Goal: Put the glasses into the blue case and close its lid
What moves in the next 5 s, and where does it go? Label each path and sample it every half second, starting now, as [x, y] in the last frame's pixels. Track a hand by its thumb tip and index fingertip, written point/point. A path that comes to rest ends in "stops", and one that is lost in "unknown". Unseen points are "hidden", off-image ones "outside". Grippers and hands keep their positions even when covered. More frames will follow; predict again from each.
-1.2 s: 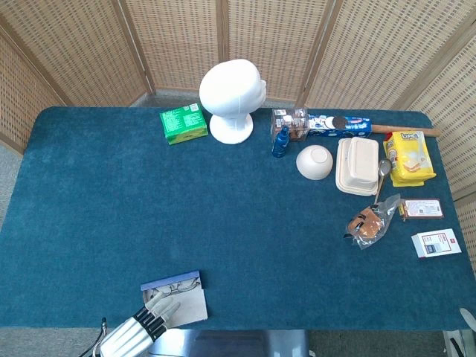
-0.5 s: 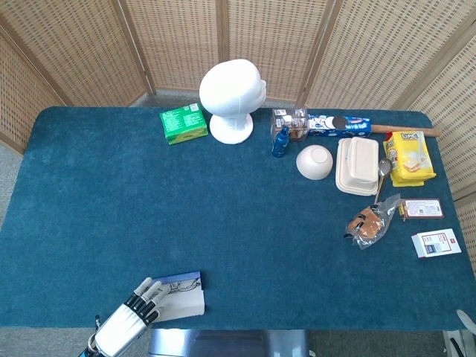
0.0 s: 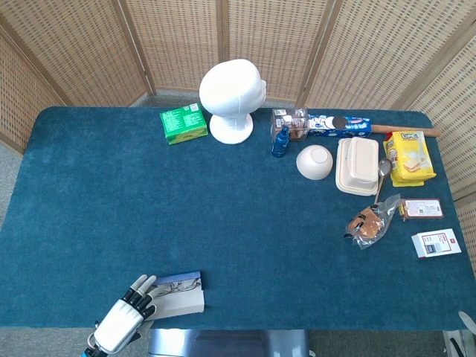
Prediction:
blue glasses case: [173, 296] [171, 295] [168, 293] [167, 289] [168, 286] [169, 281] [168, 279] stops
left five-fingered robot hand: [154, 317]/[161, 303] [149, 315]/[154, 302] [142, 309]/[146, 299] [140, 300]/[144, 293] [142, 293]/[145, 287] [142, 285]/[144, 280] [142, 280]/[144, 273] [144, 275]/[146, 265] [145, 269]/[146, 254] [145, 263]/[144, 239] [142, 257]/[141, 228]

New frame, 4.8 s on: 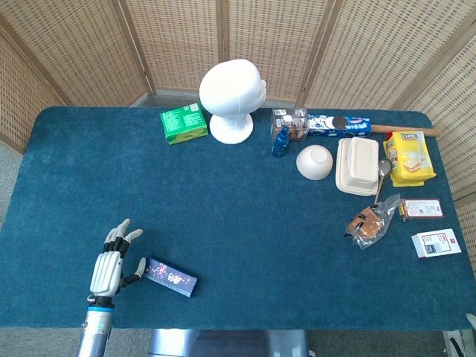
blue glasses case: [168, 277] [168, 277] [168, 277] [168, 277] [168, 277] [168, 273] [165, 251] [172, 237] stops
left five-fingered robot hand: [144, 259]/[142, 231] [139, 261]/[139, 229] [133, 283]/[140, 244] [137, 289]/[156, 250] [153, 288]/[171, 258] [158, 283]/[172, 257] [156, 261]/[165, 236] [165, 248]/[173, 220] [156, 251]/[166, 207] [110, 263]/[110, 216] [51, 285]/[40, 240]
right five-fingered robot hand: [467, 314]/[475, 265] [464, 313]/[475, 264] [455, 308]/[475, 259] [459, 306]/[475, 258] [465, 306]/[475, 257] [468, 305]/[475, 257] [464, 304]/[475, 255] [466, 304]/[475, 255] [463, 298]/[475, 249] [444, 281]/[469, 231] [421, 270]/[443, 220]

